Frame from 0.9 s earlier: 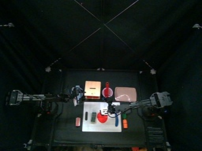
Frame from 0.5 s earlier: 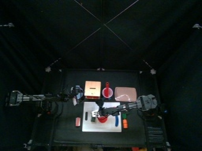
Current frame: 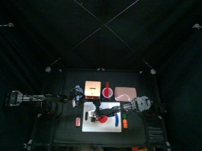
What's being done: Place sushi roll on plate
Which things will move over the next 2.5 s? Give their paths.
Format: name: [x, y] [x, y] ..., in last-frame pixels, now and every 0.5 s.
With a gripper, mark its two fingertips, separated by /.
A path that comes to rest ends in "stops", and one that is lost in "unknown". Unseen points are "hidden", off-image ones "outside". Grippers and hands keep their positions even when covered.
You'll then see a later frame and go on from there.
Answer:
dark green sushi roll: [93, 117] [93, 117] [96, 116] [103, 111] [117, 102] [124, 96]
right gripper: [91, 113]/[92, 117] [90, 113]/[91, 117] [92, 112]/[93, 116] [99, 107]/[100, 111] [113, 97]/[114, 101] [122, 91]/[122, 96]

